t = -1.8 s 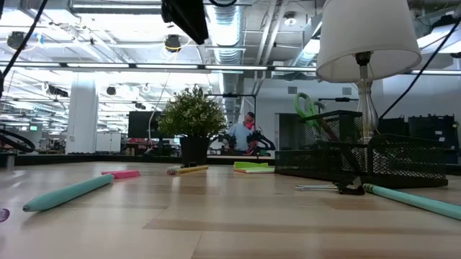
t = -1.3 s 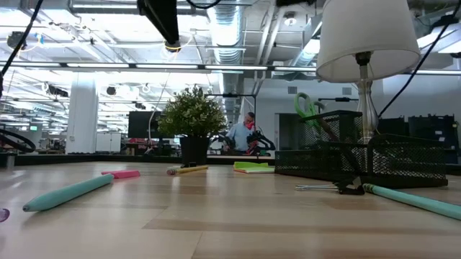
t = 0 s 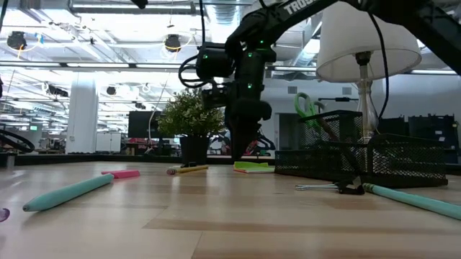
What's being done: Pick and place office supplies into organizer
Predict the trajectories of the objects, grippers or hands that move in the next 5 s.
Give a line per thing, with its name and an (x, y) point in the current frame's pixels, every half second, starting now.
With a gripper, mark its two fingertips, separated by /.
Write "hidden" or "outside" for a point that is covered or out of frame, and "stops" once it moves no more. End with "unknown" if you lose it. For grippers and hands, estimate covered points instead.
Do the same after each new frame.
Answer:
green and pink sticky note pad: (255, 168) (255, 168) (251, 166) (246, 165) (240, 163) (291, 126) (341, 90) (382, 70) (385, 117) (388, 163) (389, 173)
robot's left gripper: (144, 11)/(147, 8) (143, 12)/(145, 9) (144, 12)/(145, 9) (144, 12)/(145, 9) (144, 12)/(145, 9) (144, 12)/(146, 9) (142, 13)/(145, 10) (142, 13)/(146, 10) (143, 12)/(148, 10) (143, 13)/(149, 11) (145, 61)/(153, 58)
robot's right gripper: (237, 166)/(235, 165) (238, 166)/(236, 165) (233, 167)/(232, 166) (238, 179)/(237, 178) (223, 162)/(223, 162) (234, 70)/(234, 70) (329, 56)/(329, 56) (383, 91)/(383, 91) (369, 143)/(369, 143) (363, 131)/(373, 133) (308, 31)/(319, 42)

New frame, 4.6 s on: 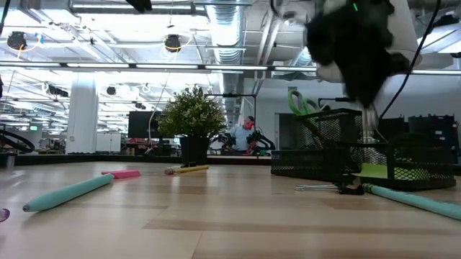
yellow pencil: (188, 170) (188, 170) (188, 170) (188, 170) (189, 170) (192, 170) (195, 170) (195, 170) (194, 170) (197, 170) (210, 170)
robot's left gripper: (144, 16)/(150, 14) (150, 78)/(158, 73) (141, 159)/(150, 157) (162, 161)/(174, 160) (163, 165)/(175, 165) (166, 176)/(174, 176) (180, 169)/(191, 168) (181, 166)/(199, 164) (174, 178)/(193, 177) (167, 183)/(180, 184) (171, 183)/(172, 183)
robot's right gripper: (352, 111)/(364, 116) (305, 27)/(315, 38) (303, 48)/(313, 56) (305, 50)/(315, 57) outside outside stops

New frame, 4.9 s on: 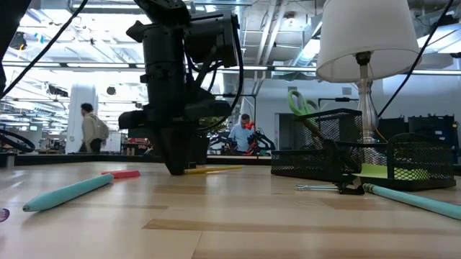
green and pink sticky note pad: (389, 173) (389, 173) (389, 173) (389, 173) (389, 173) (389, 173) (397, 173) (402, 173) stops
yellow pencil: (209, 170) (215, 156) (216, 100) (242, 71) (287, 74) (301, 104) (307, 108) (317, 105) (329, 96) (324, 101) (320, 109)
black mesh desk organizer: (359, 154) (359, 154) (359, 154) (359, 154) (359, 154) (359, 154) (367, 154) (372, 155) stops
robot's left gripper: (172, 183)/(172, 183) (172, 175)/(172, 175) (172, 99)/(172, 99) (203, 27)/(203, 27) (246, 53)/(246, 53) (267, 73)/(267, 73) (279, 78)/(279, 78) (281, 71)/(281, 71) (305, 53)/(305, 53) (296, 63)/(296, 63) (295, 67)/(295, 67)

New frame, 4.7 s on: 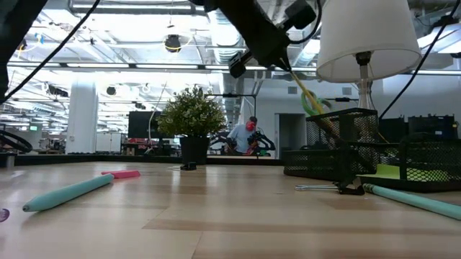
yellow pencil: (317, 106) (322, 112) (328, 118) (332, 122) stops
robot's left gripper: (289, 68)/(289, 68) (298, 66)/(298, 66) (309, 46)/(309, 46) (258, 8)/(259, 8) (216, 25)/(219, 17) outside (303, 115)/(305, 104) (329, 120)/(327, 112) (335, 145)/(340, 139) (345, 166)/(354, 169) (352, 160)/(364, 161)

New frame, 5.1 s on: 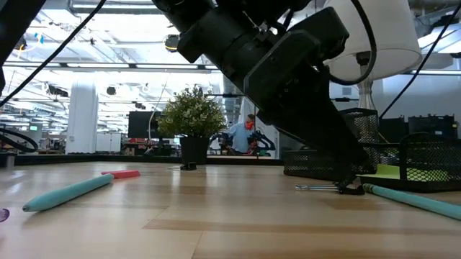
black binder clip: (339, 187) (339, 187) (339, 187) (323, 127) (314, 136) (317, 161) stops
robot's left gripper: (354, 158)/(366, 159) (349, 181)/(362, 191) (351, 185)/(360, 190) (326, 123)/(335, 123) (306, 135)/(320, 133) (299, 125)/(317, 121) (218, 102)/(218, 106) (206, 140)/(199, 141) (199, 150)/(191, 153) (196, 162)/(188, 165) (196, 166)/(187, 170)

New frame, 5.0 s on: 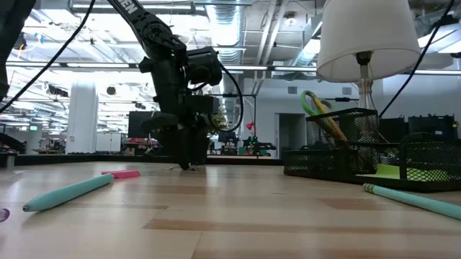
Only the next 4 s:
black binder clip: (186, 164) (184, 165) (144, 168) stops
robot's left gripper: (196, 166)/(187, 170) (197, 169)/(190, 173) (195, 171)/(194, 172) (170, 133)/(167, 130) (142, 142)/(144, 144) (135, 160)/(143, 162) stops

